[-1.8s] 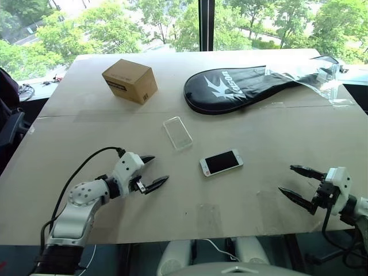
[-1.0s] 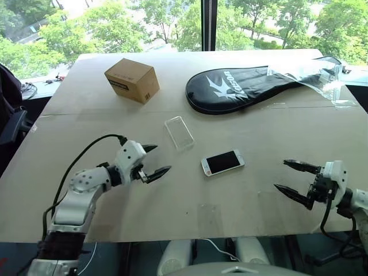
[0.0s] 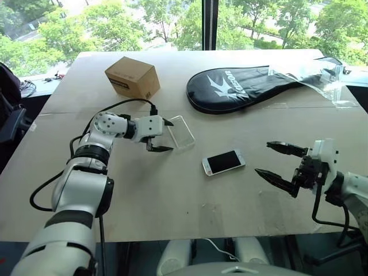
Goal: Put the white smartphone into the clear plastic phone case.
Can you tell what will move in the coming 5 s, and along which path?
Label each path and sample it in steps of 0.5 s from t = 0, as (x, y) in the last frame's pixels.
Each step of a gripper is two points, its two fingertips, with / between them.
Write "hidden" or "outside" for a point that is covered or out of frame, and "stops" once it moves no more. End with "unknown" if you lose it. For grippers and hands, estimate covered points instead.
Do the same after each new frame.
clear plastic phone case: (179, 133) (176, 132) (173, 135) (173, 133) (172, 131) (177, 137) (198, 155) (208, 144) (219, 148) (223, 155) (220, 154)
white smartphone: (223, 162) (223, 162) (223, 162) (223, 162) (221, 162) (220, 161) (222, 162) (226, 163) (229, 172) (233, 186) (233, 190)
left gripper: (174, 125)/(174, 149) (176, 133)/(178, 143) (179, 137)/(181, 142) (180, 130)/(179, 146) (177, 129)/(177, 144) (181, 141)/(182, 144) (202, 159)/(203, 163) (214, 149)/(215, 152) (224, 156)/(226, 159) (233, 154)/(233, 172) (219, 146)/(218, 173)
right gripper: (266, 144)/(255, 169) (265, 139)/(253, 164) (263, 136)/(251, 160) (263, 136)/(250, 160) (263, 137)/(250, 160) (264, 138)/(252, 162) (265, 141)/(253, 165) (263, 144)/(252, 168) (267, 148)/(255, 172) (263, 153)/(253, 178) (250, 163)/(248, 191)

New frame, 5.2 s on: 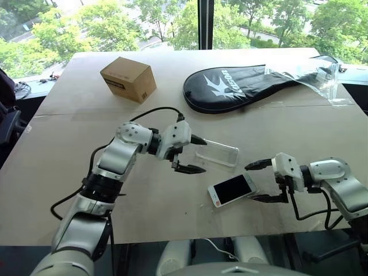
white smartphone: (232, 190) (233, 190) (233, 189) (230, 186) (216, 174) (215, 173) (212, 173) (213, 171) (223, 166) (231, 151) (227, 151)
left gripper: (207, 144)/(206, 171) (198, 160)/(196, 190) (201, 155)/(200, 187) (199, 140)/(200, 164) (203, 140)/(203, 144) (200, 144)/(200, 146) (197, 146)/(197, 148) (197, 147)/(197, 149) (200, 140)/(200, 142) (208, 137)/(208, 139) (214, 145)/(214, 148)
right gripper: (244, 168)/(247, 197) (239, 174)/(250, 201) (239, 174)/(247, 197) (243, 170)/(247, 194) (246, 153)/(242, 173) (233, 168)/(229, 194) (228, 164)/(222, 189) (227, 163)/(222, 186) (238, 157)/(233, 179) (245, 142)/(240, 163) (242, 141)/(239, 160)

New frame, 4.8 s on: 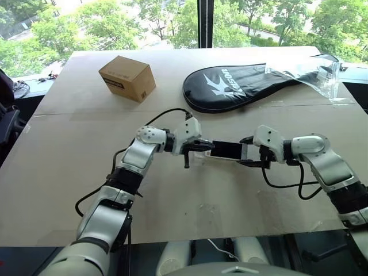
white smartphone: (227, 151) (227, 151) (227, 151) (227, 151) (227, 151) (227, 151) (227, 151) (223, 149) (221, 149) (219, 150) (217, 150)
left gripper: (214, 145)/(215, 147) (213, 146)/(214, 149) (212, 148)/(212, 150) (208, 147)/(208, 149) (203, 146)/(203, 147) (201, 145)/(201, 147) (191, 143)/(191, 144) (199, 142)/(199, 144) (200, 141)/(200, 144) (215, 143)/(215, 145) (222, 147)/(222, 149)
right gripper: (239, 141)/(236, 162) (247, 140)/(244, 157) (254, 139)/(252, 153) (252, 146)/(251, 150) (249, 149)/(249, 152) (248, 152)/(248, 154) (248, 152)/(248, 154) (243, 153)/(242, 155) (251, 152)/(251, 155) (247, 148)/(247, 150) (236, 147)/(236, 149)

